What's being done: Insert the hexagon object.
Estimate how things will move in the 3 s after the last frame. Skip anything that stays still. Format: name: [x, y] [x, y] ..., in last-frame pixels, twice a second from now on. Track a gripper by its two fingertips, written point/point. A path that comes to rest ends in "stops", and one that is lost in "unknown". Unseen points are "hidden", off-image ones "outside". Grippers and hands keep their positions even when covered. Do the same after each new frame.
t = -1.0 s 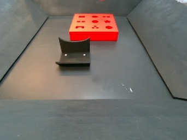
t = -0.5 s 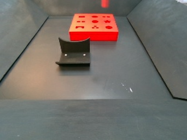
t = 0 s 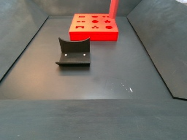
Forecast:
red hexagonal peg: [114, 5] [112, 11] [112, 11] [111, 12] [111, 13] [111, 15] [110, 16]
robot gripper: outside outside outside outside [108, 7]/[116, 7] [107, 9]/[116, 9] [107, 11]/[115, 11]

